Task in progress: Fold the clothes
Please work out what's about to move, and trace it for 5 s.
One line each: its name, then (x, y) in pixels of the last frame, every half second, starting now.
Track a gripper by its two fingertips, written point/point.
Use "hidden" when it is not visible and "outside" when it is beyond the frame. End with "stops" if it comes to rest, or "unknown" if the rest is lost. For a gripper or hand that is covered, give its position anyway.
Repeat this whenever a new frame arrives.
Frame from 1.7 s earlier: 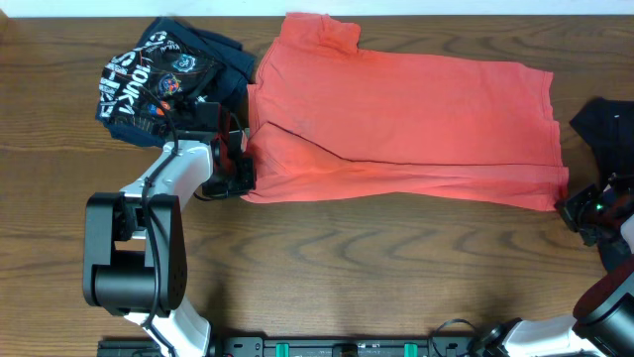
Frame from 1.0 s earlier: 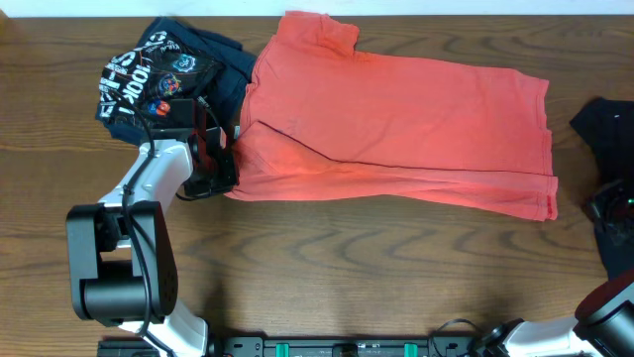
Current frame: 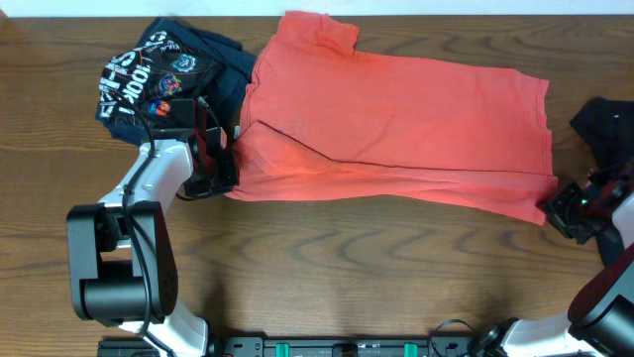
coral red T-shirt: (388, 126) (388, 126) (390, 127) (394, 129) (401, 135) (406, 141) stops
robot's left gripper: (231, 186)/(232, 186) (231, 186)/(232, 186) (231, 186)/(232, 185) (231, 186)/(232, 186) (234, 189)/(235, 189) (225, 193)/(237, 190) (259, 177)/(275, 176) (278, 179)/(300, 182) (295, 163)/(296, 163) (294, 114)/(295, 115) (289, 116)/(293, 117)
robot's right gripper: (539, 205)/(547, 216) (541, 208)/(550, 219) (533, 213)/(538, 218) (557, 213)/(557, 213) (573, 225)/(573, 225) (573, 224)/(581, 235) (560, 194)/(571, 212) (551, 191)/(561, 209) (550, 191)/(561, 209) (551, 191)/(561, 209) (561, 199)/(576, 220)

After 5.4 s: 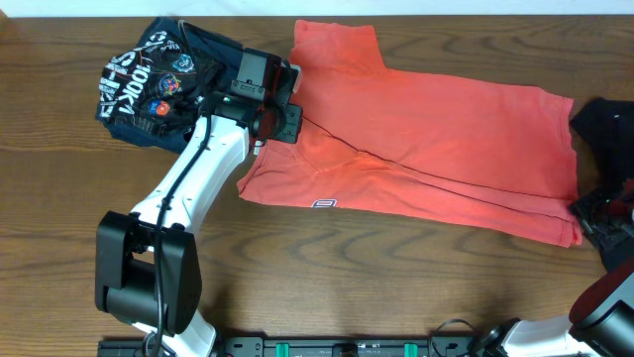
robot's left gripper: (288, 120)/(292, 121) (288, 123)/(292, 124) (287, 126)/(291, 127) (287, 126)/(291, 127) (287, 126)/(291, 127) (287, 127)/(291, 128) (285, 126)/(292, 128) (270, 149)/(291, 154) (258, 153)/(286, 158) (234, 206)/(258, 198) (251, 192)/(252, 192)
robot's right gripper: (572, 211)/(585, 231) (567, 217)/(572, 226) (563, 197)/(577, 221) (573, 202)/(583, 217) (574, 214)/(574, 214) (581, 190)/(581, 190) (588, 163)/(597, 181) (573, 164)/(581, 179) (547, 163)/(573, 190) (524, 213)/(546, 244) (529, 212)/(551, 243)

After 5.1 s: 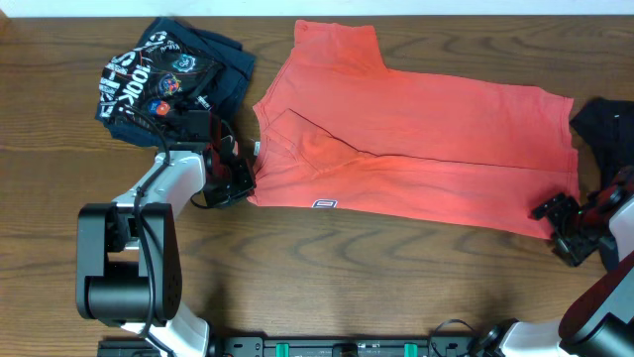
coral red T-shirt: (407, 140) (402, 158) (396, 175) (392, 189) (392, 197) stops
robot's left gripper: (252, 192)/(253, 192) (252, 194)/(252, 194) (234, 232)/(235, 232) (230, 270)/(231, 269) (220, 270)/(244, 255) (243, 134)/(269, 135) (269, 76)/(296, 82) (278, 81)/(300, 87) (295, 95)/(295, 95) (290, 63)/(290, 64) (289, 71)/(290, 71)
robot's right gripper: (531, 216)/(552, 248) (548, 225)/(557, 241) (566, 262)/(566, 262) (577, 262)/(577, 262) (584, 230)/(592, 251) (595, 124)/(610, 141) (554, 128)/(571, 144) (548, 151)/(564, 167) (551, 146)/(568, 162) (569, 121)/(590, 136) (551, 123)/(568, 135)

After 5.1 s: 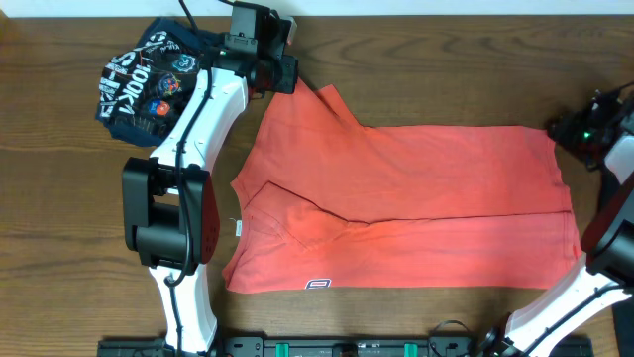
coral red T-shirt: (393, 199) (393, 199) (400, 203) (409, 207) (417, 212) (418, 224) (418, 233) (417, 236) stops
robot's left gripper: (289, 72)/(290, 72) (288, 75)/(289, 75) (288, 75)/(289, 75) (281, 90)/(282, 90) (282, 144)/(283, 144) (274, 186)/(275, 186) (268, 210)/(269, 210) (264, 231)/(265, 231) (260, 233)/(267, 233) (260, 223)/(275, 223) (265, 205)/(281, 206)
robot's right gripper: (548, 123)/(564, 134) (543, 126)/(543, 127) (585, 121)/(585, 121) (587, 123)/(587, 123) (608, 145)/(608, 145) (608, 174)/(608, 174) (607, 184)/(607, 184) (608, 213)/(608, 213) (618, 225)/(629, 238) (594, 199)/(605, 215) (584, 191)/(607, 213)

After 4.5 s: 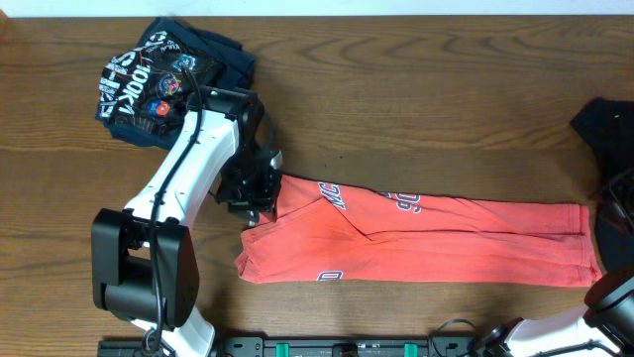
coral red T-shirt: (414, 237) (414, 237) (414, 237) (414, 237) (371, 218) (377, 206) (382, 196) stops
robot's left gripper: (261, 220)/(275, 221) (265, 205)/(281, 206) (274, 200)/(275, 200) (286, 212)/(287, 212) (246, 186)/(247, 186) (245, 186)/(246, 186) (255, 171)/(257, 171) (248, 182)/(257, 181) (239, 165)/(255, 163) stops
robot's right gripper: (592, 196)/(602, 213) (583, 193)/(607, 215) (568, 206)/(573, 210) (560, 201)/(565, 208) (553, 209)/(560, 219) (519, 224)/(523, 229) (528, 177)/(536, 186) (554, 167)/(567, 187) (544, 185)/(565, 204) (535, 197)/(544, 205) (555, 201)/(555, 201)

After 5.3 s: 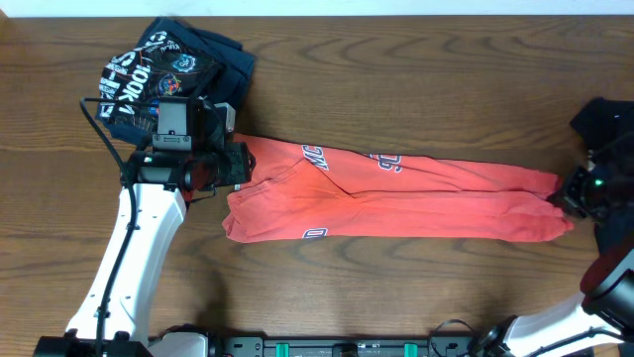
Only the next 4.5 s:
coral red T-shirt: (391, 195) (382, 194) (369, 193) (365, 193) stops
robot's right gripper: (549, 201)/(549, 201) (518, 192)/(518, 192) (483, 188)/(483, 188) (464, 188)/(471, 188) (482, 167)/(491, 170) (463, 200)/(463, 200) (479, 163)/(481, 165) (490, 169)/(526, 185) (480, 185)/(508, 196) (481, 192)/(482, 193)

